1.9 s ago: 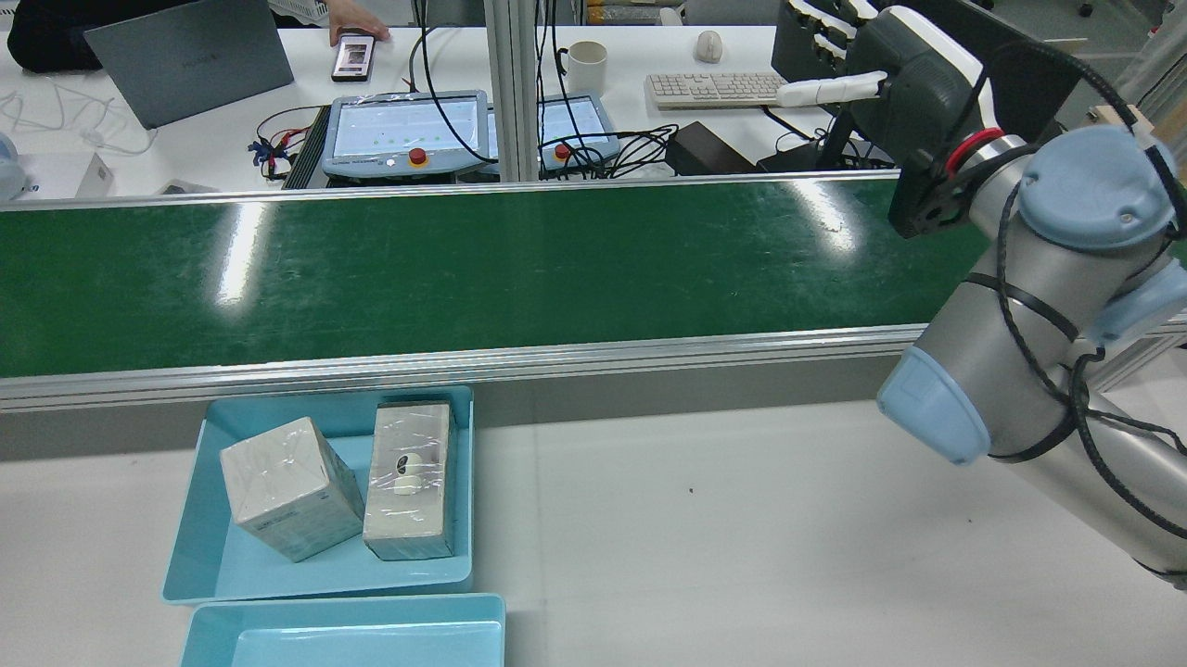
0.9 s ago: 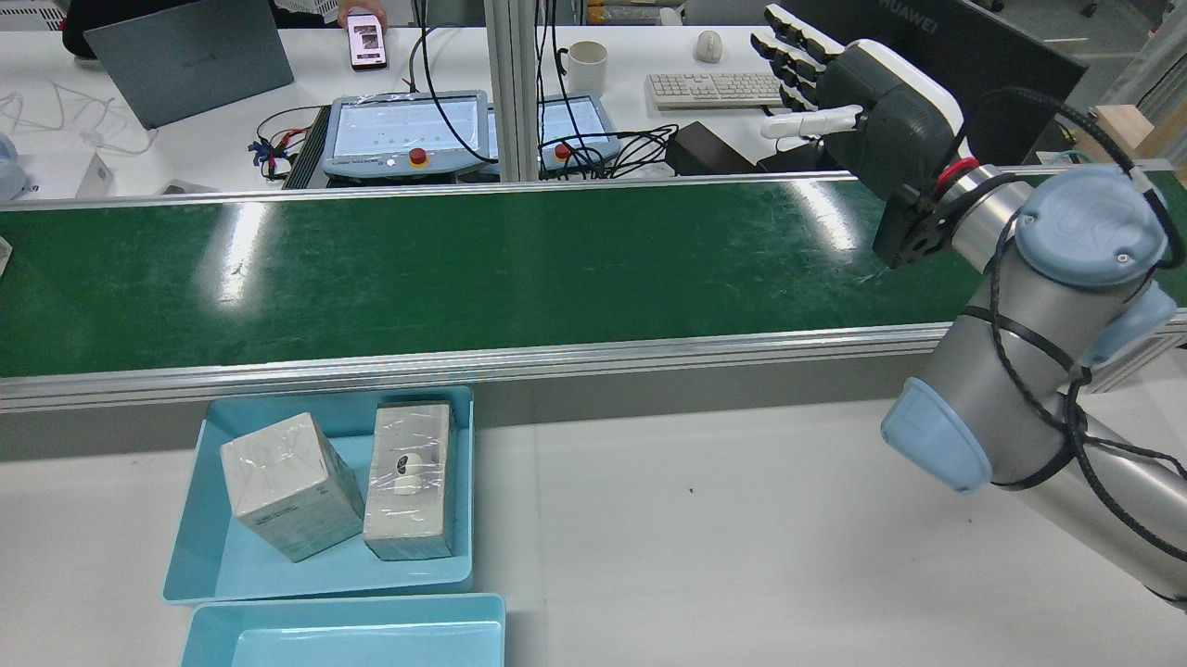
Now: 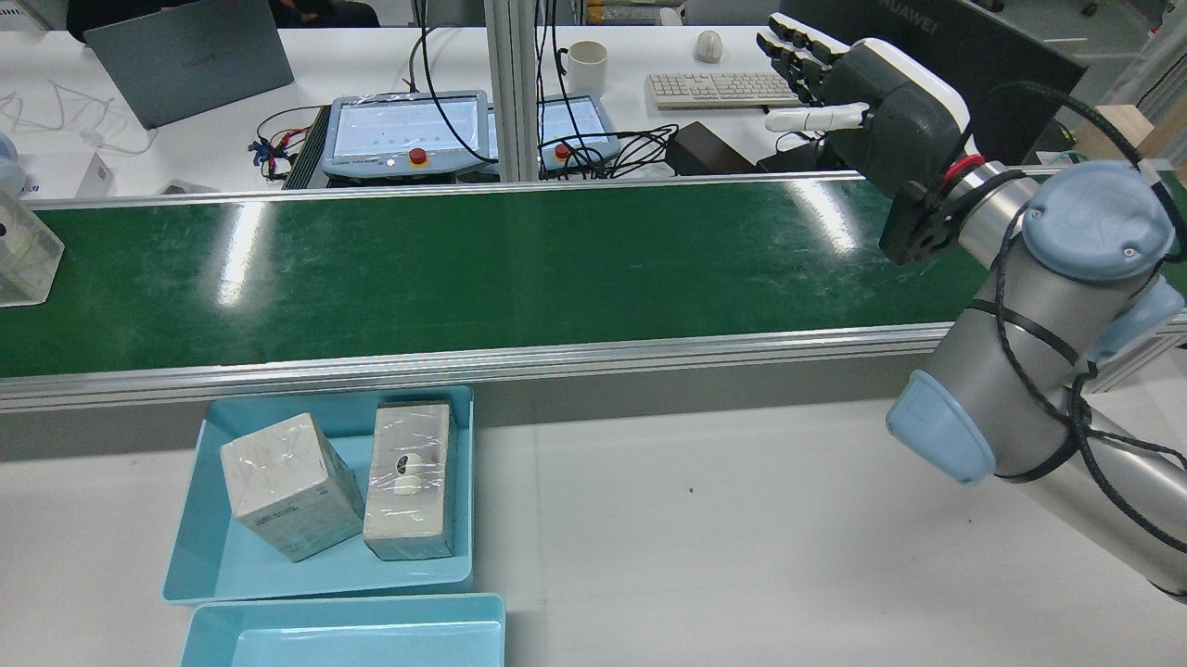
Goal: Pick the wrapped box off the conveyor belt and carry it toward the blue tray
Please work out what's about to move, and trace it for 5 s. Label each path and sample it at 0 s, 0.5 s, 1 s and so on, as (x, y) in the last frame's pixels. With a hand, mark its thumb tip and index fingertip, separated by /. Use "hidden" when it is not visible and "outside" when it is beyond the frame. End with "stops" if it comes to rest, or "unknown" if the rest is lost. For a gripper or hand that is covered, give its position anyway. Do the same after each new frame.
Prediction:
plastic-wrapped white box: (22, 246) (26, 237) (35, 224) (58, 221) (81, 218) (105, 215) (135, 213) (166, 212) (197, 210) (227, 208) (257, 208)
five-fingered robot hand: (768, 122)/(772, 17) (764, 126)/(768, 20) (760, 126)/(764, 22) (763, 123)/(765, 20) (766, 119)/(767, 17) (768, 118)/(768, 16) (765, 125)/(765, 25) (763, 132)/(763, 33) (759, 139)/(757, 43) (754, 147)/(750, 53) (748, 153)/(746, 60)

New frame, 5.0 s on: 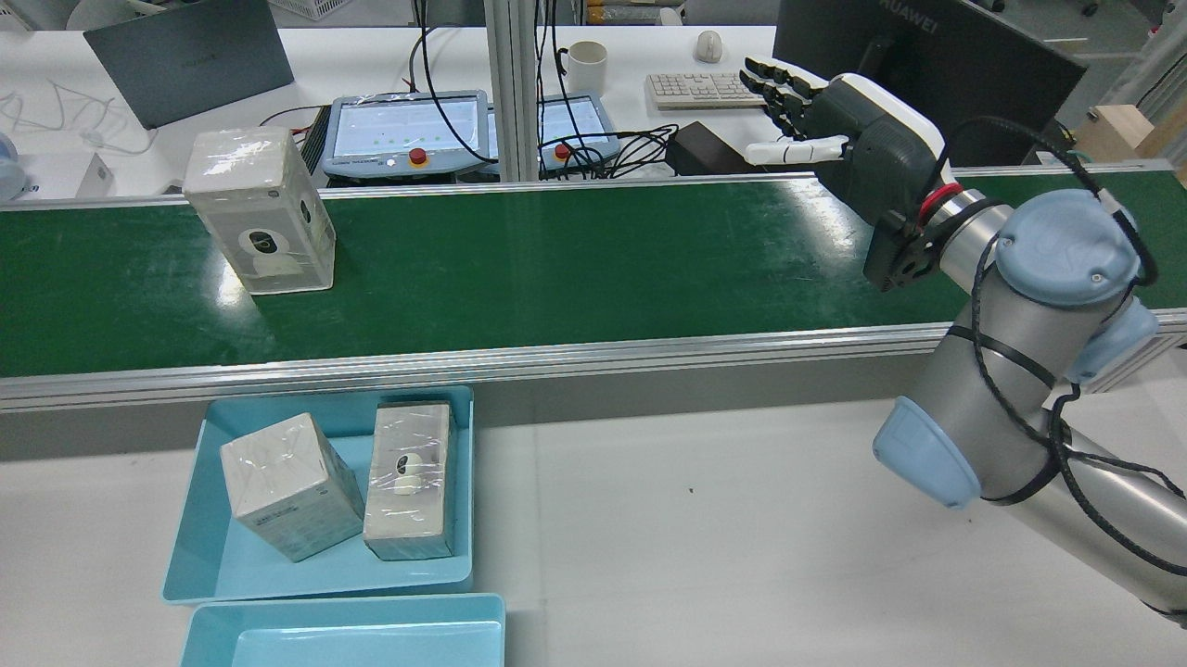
plastic-wrapped white box: (260, 208) (289, 206) (319, 205) (349, 204) (379, 203) (409, 202) (439, 201) (468, 200) (499, 198) (530, 197) (561, 196)
five-fingered robot hand: (747, 154)/(746, 61) (738, 159)/(740, 65) (735, 159)/(737, 66) (729, 165)/(731, 72) (718, 175)/(723, 83) (708, 184)/(714, 93) (699, 193)/(707, 103) (695, 199)/(702, 109) (695, 203)/(701, 113) (693, 210)/(703, 112) (690, 218)/(705, 111)

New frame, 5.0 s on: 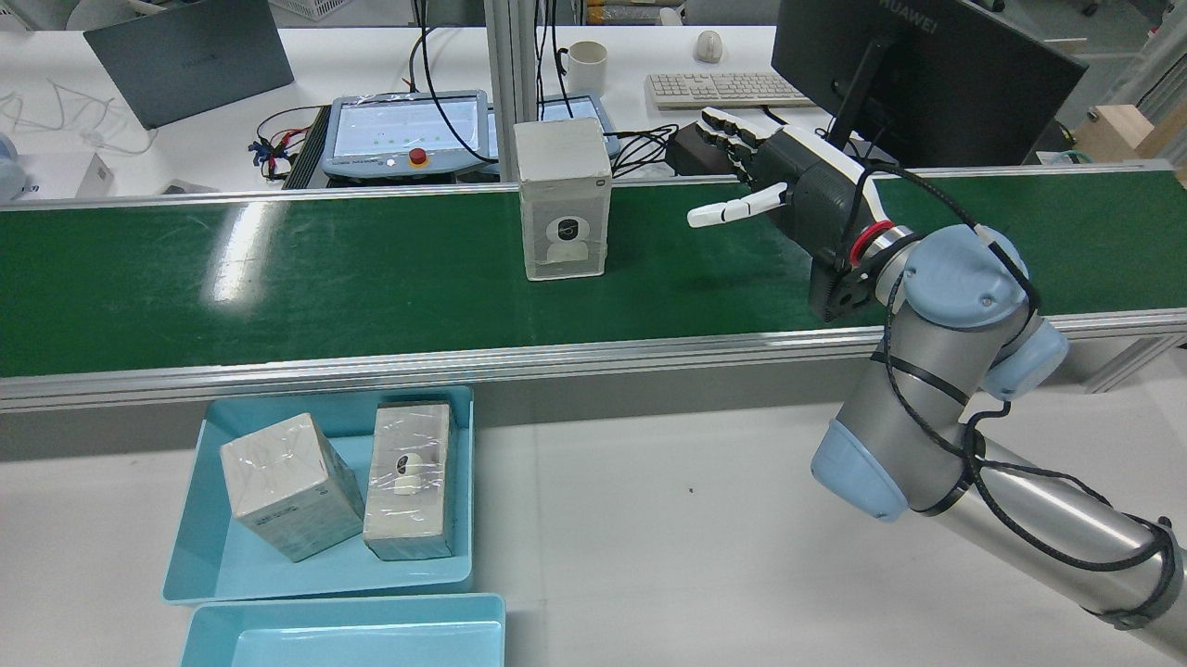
plastic-wrapped white box: (564, 196) (592, 196) (620, 195) (648, 194) (673, 192) (691, 191) stops
five-fingered robot hand: (690, 219)/(705, 111) (687, 223)/(700, 116) (683, 226)/(694, 120) (679, 230)/(689, 125) (673, 234)/(684, 131) (669, 237)/(683, 135) stops

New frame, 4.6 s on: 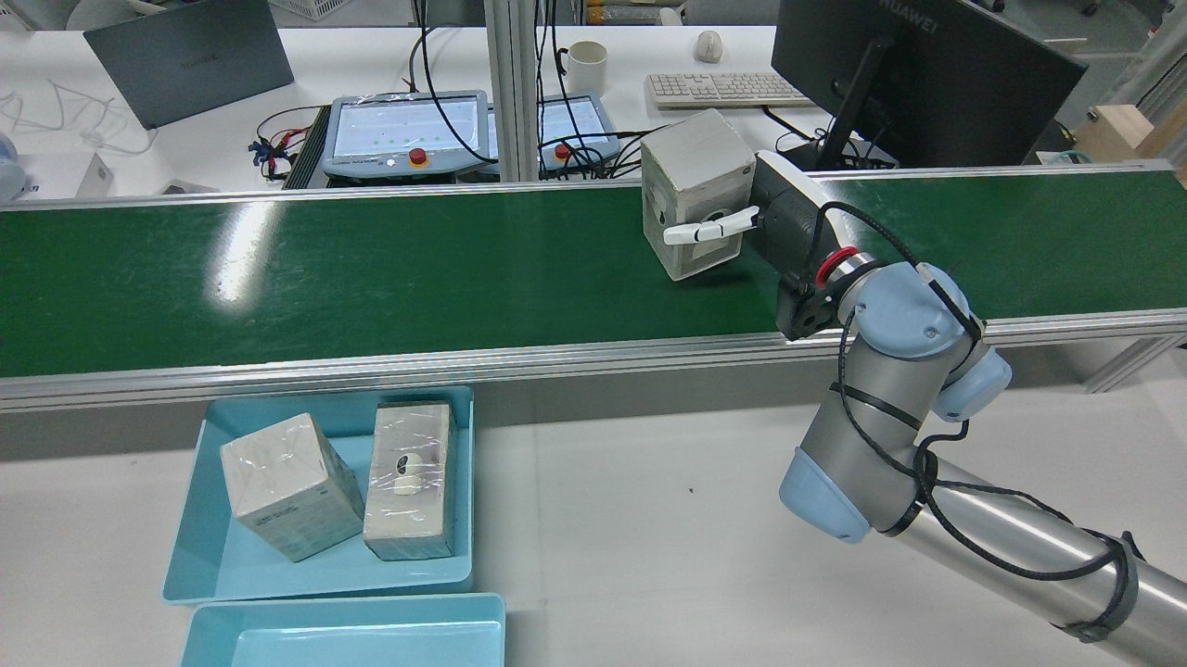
plastic-wrapped white box: (697, 193) (696, 194) (694, 195) (689, 194) (682, 192) (679, 193) (671, 204) (662, 216) (620, 239) (498, 342) (360, 489)
five-fingered robot hand: (666, 237)/(684, 139) (663, 238)/(682, 140) (660, 239)/(679, 141) (660, 239)/(674, 140) (659, 236)/(669, 139) (660, 234)/(666, 139) (649, 250)/(659, 149) (638, 265)/(651, 160) (604, 289)/(610, 173) (500, 376)/(489, 234) (488, 383)/(473, 226)

